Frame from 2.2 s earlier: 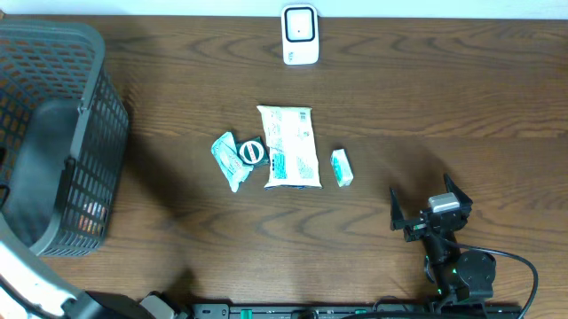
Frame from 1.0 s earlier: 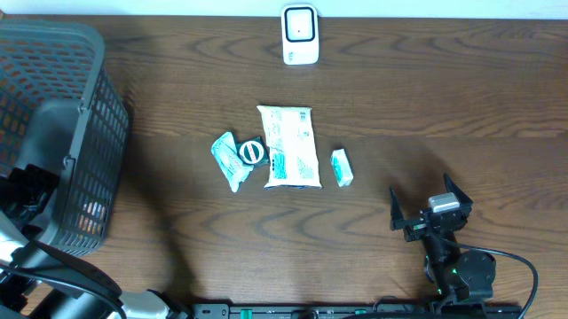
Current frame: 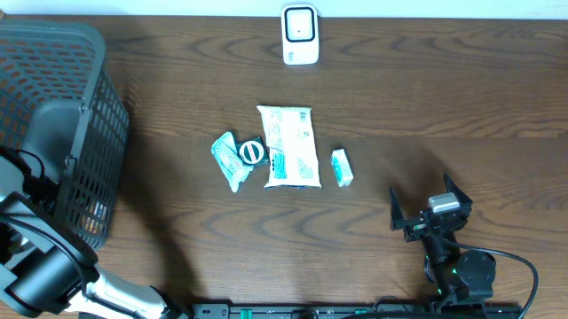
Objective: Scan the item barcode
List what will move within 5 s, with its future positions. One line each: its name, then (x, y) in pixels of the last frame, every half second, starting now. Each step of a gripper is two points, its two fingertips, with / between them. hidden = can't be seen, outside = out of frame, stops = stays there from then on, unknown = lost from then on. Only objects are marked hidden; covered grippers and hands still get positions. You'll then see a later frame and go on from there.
small orange packet: (91, 217) (91, 217) hidden hidden hidden hidden hidden hidden hidden (320, 123) (331, 134)
robot's left gripper: (87, 233)/(107, 203) (89, 226)/(101, 208) (26, 181)/(40, 160) (6, 150)/(27, 128) (123, 113)/(149, 104) (221, 99)/(245, 98) (267, 103)/(288, 104) (279, 98)/(301, 100) (297, 103)/(318, 107) (316, 116)/(335, 121) (326, 125)/(352, 134)

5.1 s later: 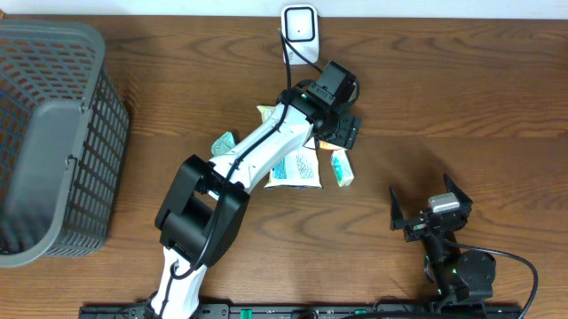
small orange packet: (334, 136) (343, 120) stops
robot's left gripper: (323, 125)/(353, 134) (318, 117)/(351, 125) (287, 88)/(323, 94) (237, 82)/(275, 86) (233, 89)/(272, 93) (232, 96)/(270, 100) stops

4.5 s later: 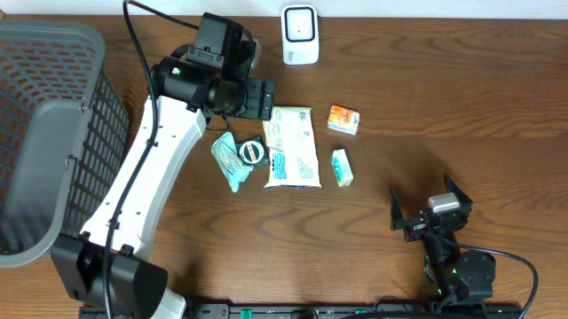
robot's left gripper: (231, 98)/(269, 102) (231, 98)/(269, 102) (229, 98)/(271, 103) (229, 97)/(271, 101) (229, 97)/(271, 101) (229, 97)/(271, 101) (229, 97)/(271, 101) (230, 94)/(272, 98) (232, 82)/(274, 87) (216, 69)/(259, 70) (216, 68)/(259, 70)

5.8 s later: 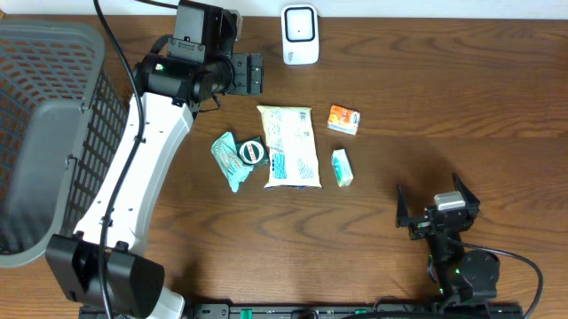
small teal and white tissue pack: (342, 167) (342, 167) (342, 167) (342, 167) (342, 167) (342, 167) (342, 167) (342, 167) (342, 167) (336, 156) (355, 141)
robot's left gripper: (216, 68)/(259, 70) (216, 69)/(259, 71) (215, 72)/(259, 73) (215, 72)/(259, 74) (215, 74)/(258, 75) (192, 78)/(236, 77) (180, 83)/(224, 79) stops
robot's right gripper: (400, 184)/(450, 174) (406, 164)/(460, 151) (398, 150)/(447, 134) (384, 142)/(428, 128) (379, 136)/(417, 126) (355, 115)/(382, 111) (330, 162)/(347, 160) (334, 163)/(355, 161) (334, 169)/(347, 166) (341, 170)/(341, 170) (371, 107)/(371, 107)

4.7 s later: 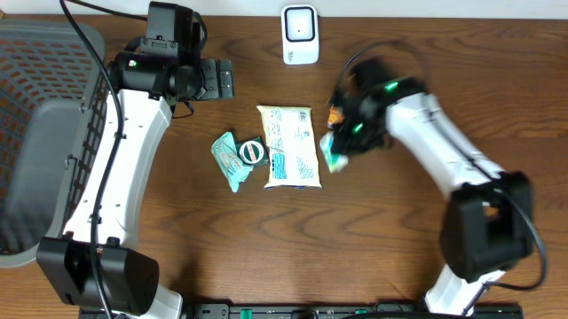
small teal and white tissue pack: (334, 152) (369, 133) (386, 135) (385, 162) (395, 161) (395, 161) (400, 159) stops
robot's right gripper: (335, 152)/(335, 152) (386, 105)/(386, 105) (389, 136)/(389, 136) (386, 158)/(402, 162) (390, 146)/(406, 149) (380, 173)/(400, 174) (394, 163)/(417, 163) (392, 156)/(413, 157) (402, 163)/(421, 166) (389, 160)/(404, 161) (383, 155)/(398, 156)

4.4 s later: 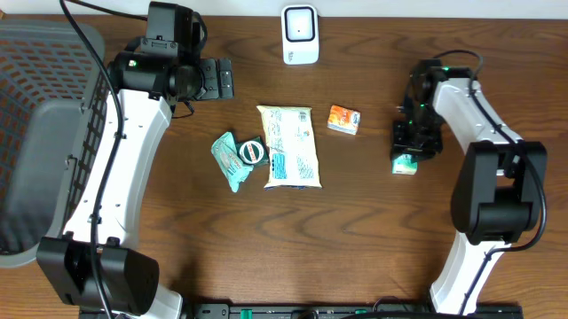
robot's right gripper: (393, 159)/(409, 161) (386, 160)/(401, 162) (351, 144)/(366, 145) (351, 160)/(359, 161) (348, 161)/(348, 161) (363, 167)/(363, 167) (397, 172)/(397, 172) (412, 168)/(414, 169) (427, 150)/(443, 156) (421, 153)/(435, 159) (418, 155)/(427, 158)

